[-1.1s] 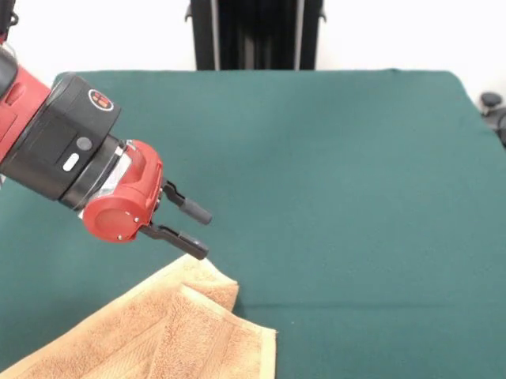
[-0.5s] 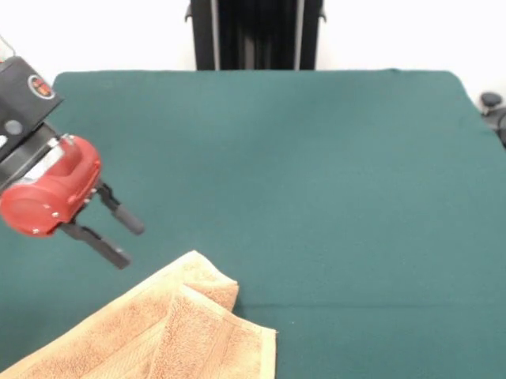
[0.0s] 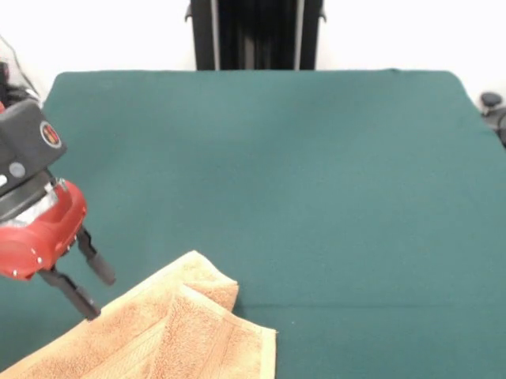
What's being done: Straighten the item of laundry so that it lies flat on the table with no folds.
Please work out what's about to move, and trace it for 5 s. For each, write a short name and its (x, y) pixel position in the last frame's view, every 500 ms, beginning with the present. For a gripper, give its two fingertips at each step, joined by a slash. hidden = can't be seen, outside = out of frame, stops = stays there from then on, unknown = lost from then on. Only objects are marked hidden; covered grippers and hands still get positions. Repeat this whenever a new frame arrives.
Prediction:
orange towel: (161, 333) (161, 333) (161, 333) (163, 333) (165, 334) (165, 334) (164, 334) (162, 334) (153, 338) (146, 342) (137, 353)
robot gripper: (111, 280)/(95, 316) (112, 316)/(92, 350) (155, 317)/(140, 355) (209, 287)/(202, 326) (265, 244)/(268, 279) (268, 258)/(279, 291) (244, 289)/(268, 320) (230, 297)/(262, 327) (203, 306)/(238, 334) (183, 313)/(220, 343) (130, 321)/(162, 351)

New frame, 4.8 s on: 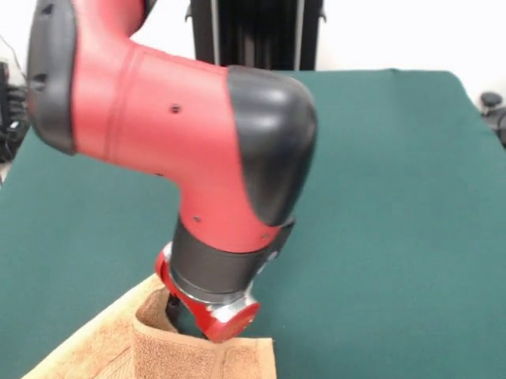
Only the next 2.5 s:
orange towel: (142, 346) (129, 363) hidden hidden hidden hidden
robot gripper: (171, 318)/(208, 348) (69, 326)/(94, 356) outside outside outside outside

